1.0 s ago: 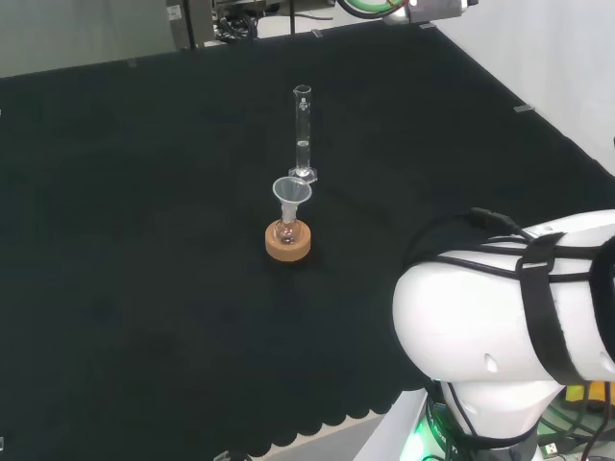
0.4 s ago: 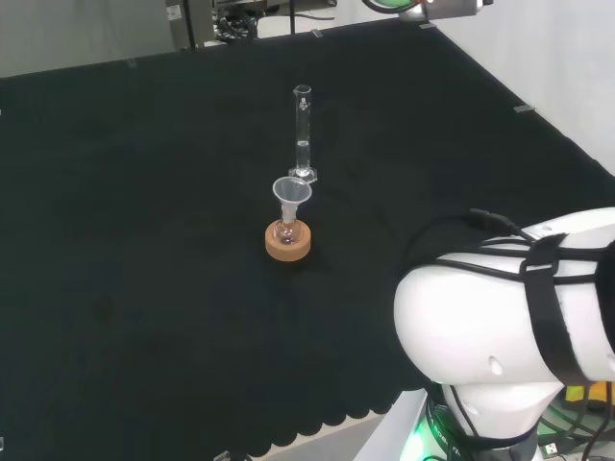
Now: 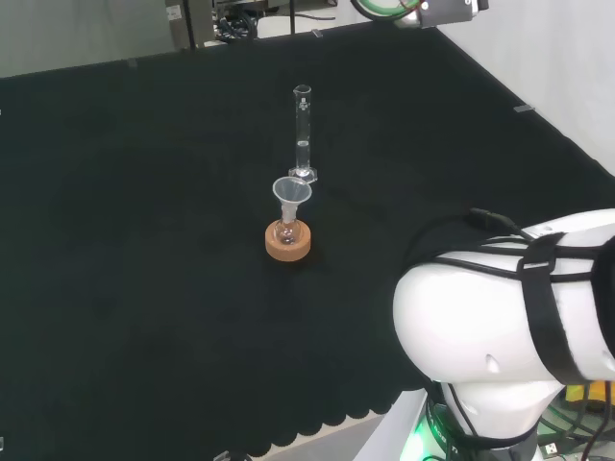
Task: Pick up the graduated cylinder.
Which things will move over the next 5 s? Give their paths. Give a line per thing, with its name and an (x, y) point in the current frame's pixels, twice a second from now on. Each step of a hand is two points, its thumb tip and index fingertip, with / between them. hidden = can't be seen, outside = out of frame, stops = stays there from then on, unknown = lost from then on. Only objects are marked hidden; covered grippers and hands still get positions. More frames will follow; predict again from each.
five-fingered robot hand: outside outside outside outside outside (328, 75)/(337, 42) (327, 107)/(331, 73) (330, 120)/(333, 85) (329, 125)/(328, 89) (323, 125)/(322, 90) (315, 128)/(311, 94)

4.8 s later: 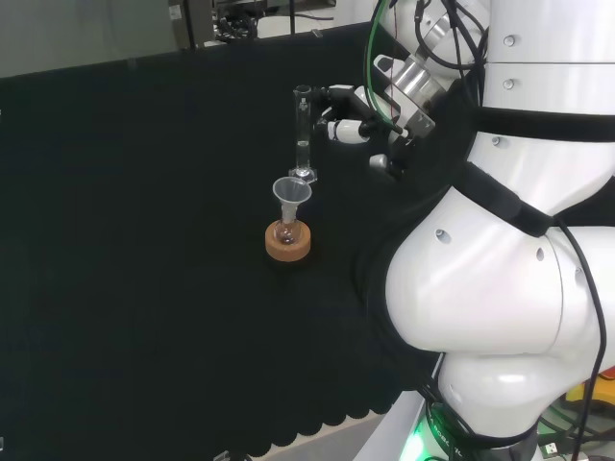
five-fingered robot hand: (318, 127)/(314, 93) (311, 130)/(305, 95) (301, 134)/(297, 96) (296, 137)/(293, 99) (293, 138)/(290, 104) (293, 138)/(289, 107) (294, 138)/(289, 108) (292, 135)/(288, 106) (293, 136)/(289, 109) (294, 137)/(289, 116) (295, 132)/(293, 114)

